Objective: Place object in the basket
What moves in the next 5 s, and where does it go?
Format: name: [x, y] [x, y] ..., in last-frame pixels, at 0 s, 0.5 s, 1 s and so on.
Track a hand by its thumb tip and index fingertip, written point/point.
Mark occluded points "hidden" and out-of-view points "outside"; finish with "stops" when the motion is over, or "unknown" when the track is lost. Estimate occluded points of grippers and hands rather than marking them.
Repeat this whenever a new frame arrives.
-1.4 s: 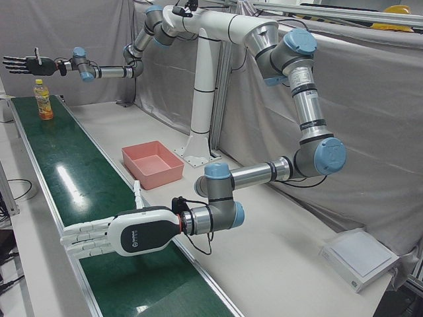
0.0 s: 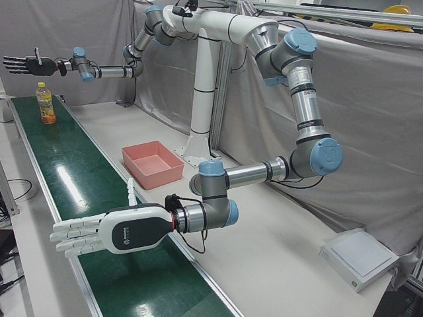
yellow-capped drink bottle: [46, 104] [46, 105] [47, 106] [48, 108] [49, 109] [50, 111] [51, 112] [52, 113] [53, 114] stops

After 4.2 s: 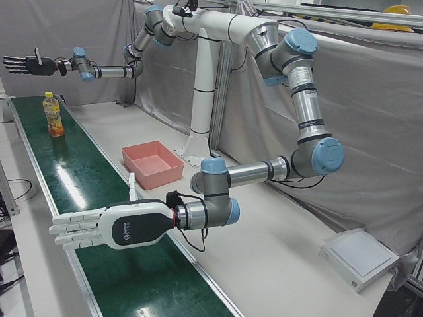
yellow-capped drink bottle: [53, 115] [54, 116] [55, 118] [56, 119] [57, 121] [58, 122] [59, 124] [60, 126] [61, 128] [62, 129] [64, 131]
right robot hand: [132, 174]/[54, 219] [132, 174]/[54, 219] [132, 174]/[54, 218] [132, 173]/[54, 218] [132, 173]/[54, 218] [132, 173]/[54, 217] [132, 171]/[54, 216] [132, 170]/[54, 215] [131, 170]/[53, 214] [130, 169]/[53, 213] [126, 166]/[49, 207]

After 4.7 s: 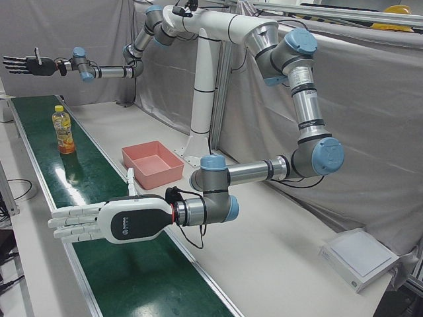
yellow-capped drink bottle: [63, 130] [64, 132] [65, 134] [67, 136] [68, 138] [69, 140] [71, 143] [72, 145] [74, 147] [75, 150] [77, 152]
right robot hand: [130, 169]/[53, 213] [124, 164]/[47, 204] [118, 159]/[40, 195] [113, 154]/[34, 186] [110, 147]/[36, 173] [107, 142]/[37, 165] [104, 139]/[37, 161] [100, 136]/[36, 158] [97, 133]/[35, 154] [95, 131]/[34, 151] [93, 128]/[33, 147]

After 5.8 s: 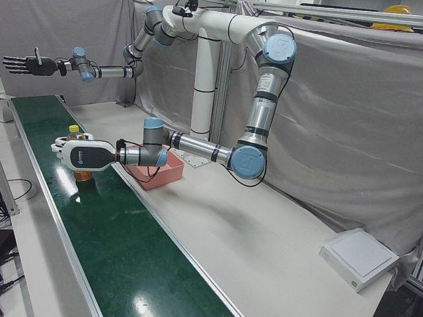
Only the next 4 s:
yellow-capped drink bottle: [79, 155] [89, 144] [101, 133] [117, 123] [131, 115] [137, 120] [143, 128] [145, 152] [147, 166]
right robot hand: [85, 135]/[59, 140] [94, 125]/[66, 130] [106, 115]/[78, 119] [121, 107]/[97, 110] [136, 100]/[113, 103] [143, 104]/[119, 107] [150, 107]/[123, 111] [153, 107]/[118, 112] [155, 106]/[115, 113]

